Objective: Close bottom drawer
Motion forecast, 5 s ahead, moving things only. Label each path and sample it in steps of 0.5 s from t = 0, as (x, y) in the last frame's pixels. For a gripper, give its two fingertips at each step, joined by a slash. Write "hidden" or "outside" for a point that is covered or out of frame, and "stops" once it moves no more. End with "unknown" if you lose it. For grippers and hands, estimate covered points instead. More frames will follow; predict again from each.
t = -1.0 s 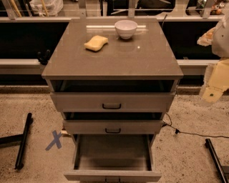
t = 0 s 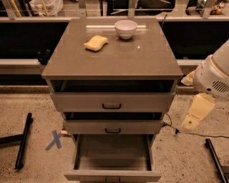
robot gripper with yellow fingers: (185, 132)/(182, 123) (179, 140)/(176, 130) (167, 158)/(166, 148) (157, 172)/(156, 163) (148, 179)/(147, 171) (140, 182)/(137, 179) (138, 182)/(136, 180) (136, 182)/(134, 181) (136, 182)/(133, 182) (137, 182)/(134, 182) (138, 182)/(136, 182)

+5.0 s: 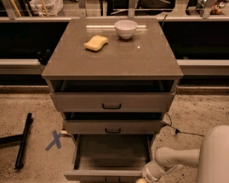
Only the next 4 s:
gray drawer with black handle: (113, 158) (113, 158) (113, 158) (113, 156) (113, 151) (113, 149) (113, 143) (113, 138) (113, 133)
robot gripper with yellow fingers: (138, 182)/(136, 182) outside outside outside (135, 182)/(133, 180) (135, 181)/(133, 178) (136, 175)/(134, 171) (135, 167)/(133, 163) (133, 159)/(132, 155)

